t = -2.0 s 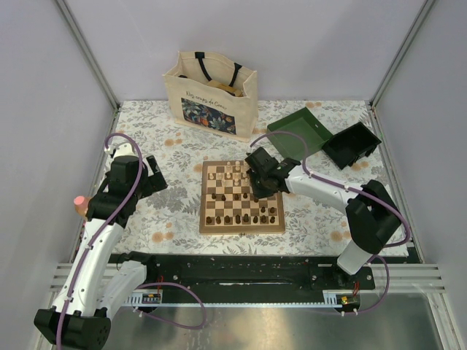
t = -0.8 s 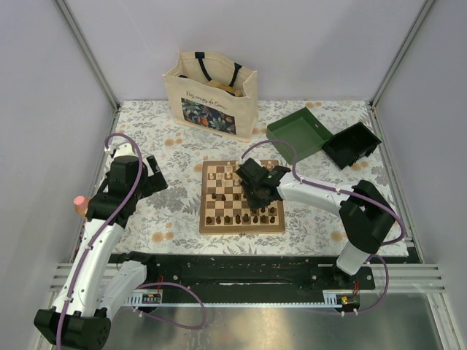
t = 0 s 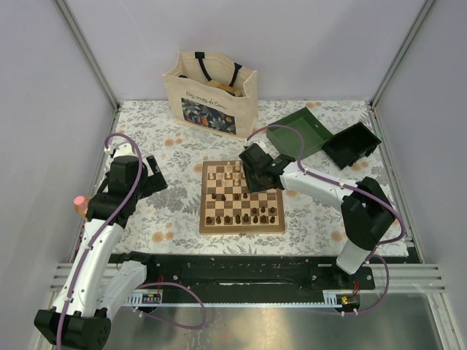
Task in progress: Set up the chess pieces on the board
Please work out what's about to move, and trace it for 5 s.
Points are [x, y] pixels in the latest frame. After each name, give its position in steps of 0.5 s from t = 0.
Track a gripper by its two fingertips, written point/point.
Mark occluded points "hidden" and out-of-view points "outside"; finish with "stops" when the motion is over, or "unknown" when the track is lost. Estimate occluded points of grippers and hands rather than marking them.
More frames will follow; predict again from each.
dark chess pawn: hidden [255, 187] [255, 187] [255, 187] [251, 193] [247, 203] [245, 208] stops
robot's right gripper: [251, 188]/[259, 187] [252, 186]/[258, 184] [253, 185]/[257, 184] [254, 184]/[256, 184] [255, 184]/[257, 184] [245, 201]/[246, 201] [243, 206]/[245, 206] [244, 209]/[246, 208] [244, 209]/[246, 208] [244, 209]/[248, 208] [242, 206]/[248, 203]

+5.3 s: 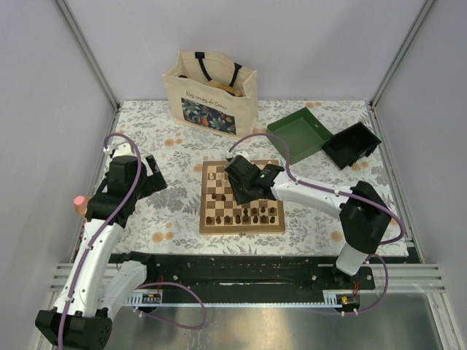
dark chess pawn: hidden [245, 195] [245, 195] [245, 195] [245, 195] [245, 195] [245, 195] [246, 194] [245, 192] [237, 202] [235, 206]
robot's right gripper: [238, 199]/[245, 197] [241, 191]/[248, 189] [243, 188]/[250, 186] [242, 191]/[249, 190] [244, 192]/[247, 191] [242, 192]/[248, 190] [243, 193]/[248, 191] [245, 192]/[247, 192] [243, 187]/[245, 187] [233, 201]/[235, 201] [233, 203]/[234, 203]

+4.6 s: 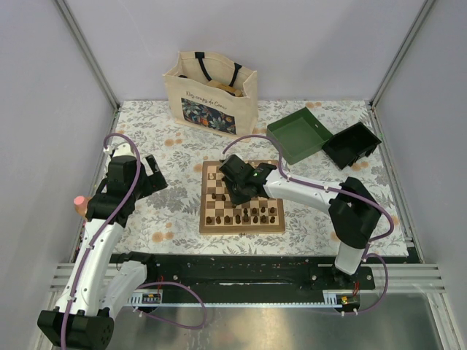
robot's right gripper: [233, 202]/[235, 202] [233, 204]/[235, 203] [234, 205]/[235, 204] [235, 206]/[236, 205] [235, 207]/[236, 207] [235, 209]/[237, 208] [233, 210]/[239, 207] [230, 199]/[237, 196] stops

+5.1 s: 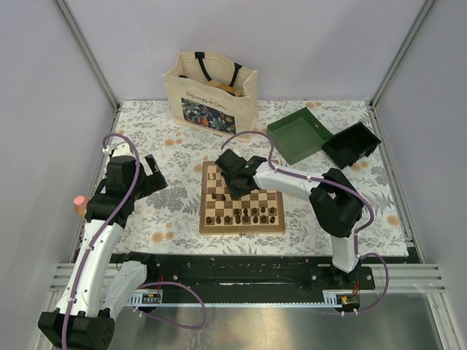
dark chess pawn: [236, 197] [236, 197] [231, 201] [228, 208] stops
robot's right gripper: [234, 196]/[238, 195] [235, 196]/[237, 196] [230, 199]/[231, 198] [228, 207]/[229, 206] [227, 209]/[229, 209] [226, 210]/[229, 209] [225, 208]/[231, 206] [218, 197]/[225, 194] stops

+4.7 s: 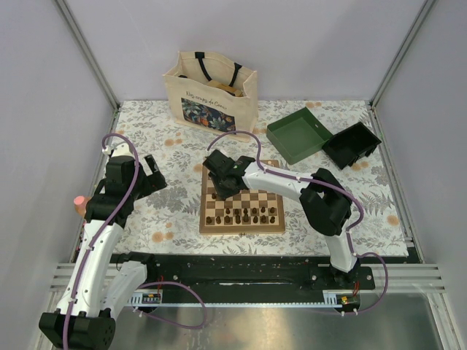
dark chess pawn: [223, 198] [223, 198] [223, 198] [224, 198] [223, 203] [221, 208] stops
robot's right gripper: [223, 197]/[227, 195] [222, 195]/[225, 194] [222, 196]/[225, 195] [223, 196]/[225, 196] [221, 200]/[223, 199] [220, 208]/[221, 207] [219, 208]/[221, 207] [218, 209]/[221, 208] [215, 207]/[220, 204] [209, 198]/[216, 194] [210, 199]/[218, 195]

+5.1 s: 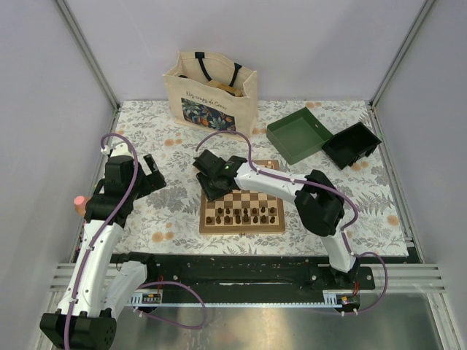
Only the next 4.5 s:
dark chess pawn: hidden [214, 196] [214, 196] [214, 196] [213, 197] [213, 200] [212, 205] [211, 209] stops
robot's right gripper: [210, 199]/[218, 195] [211, 196]/[217, 193] [210, 195]/[215, 192] [211, 195]/[214, 194] [212, 195]/[214, 194] [213, 198]/[214, 198] [211, 204]/[213, 203] [210, 208]/[212, 207] stops

